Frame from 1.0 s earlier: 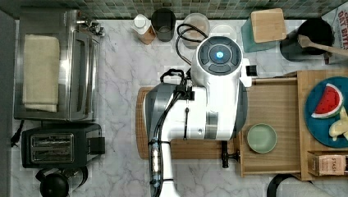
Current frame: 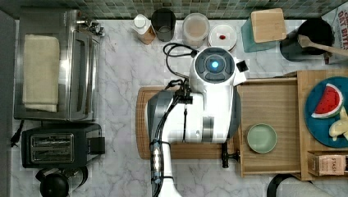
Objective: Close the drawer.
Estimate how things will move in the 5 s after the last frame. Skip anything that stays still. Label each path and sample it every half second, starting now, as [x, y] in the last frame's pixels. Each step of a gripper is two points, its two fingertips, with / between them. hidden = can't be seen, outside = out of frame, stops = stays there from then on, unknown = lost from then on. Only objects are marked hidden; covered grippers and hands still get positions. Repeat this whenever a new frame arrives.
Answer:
wooden drawer with black handle: [270, 126] [270, 126] [270, 126] [270, 126] [270, 126] [270, 126] [270, 126] [283, 126] [296, 126] [314, 125] [328, 125]
small green bowl: [262, 138] [262, 138] [262, 138] [262, 138] [262, 138] [262, 138] [262, 138] [272, 138] [285, 137] hidden hidden
gripper: [205, 97]/[200, 95] [200, 107]/[195, 106] [190, 109]/[186, 110] [191, 117]/[186, 118] [192, 120]/[188, 121] [193, 122]/[189, 123] [209, 126]/[204, 127] [232, 132]/[227, 132] [244, 132]/[240, 133] [263, 128]/[258, 128] [279, 125]/[274, 125]

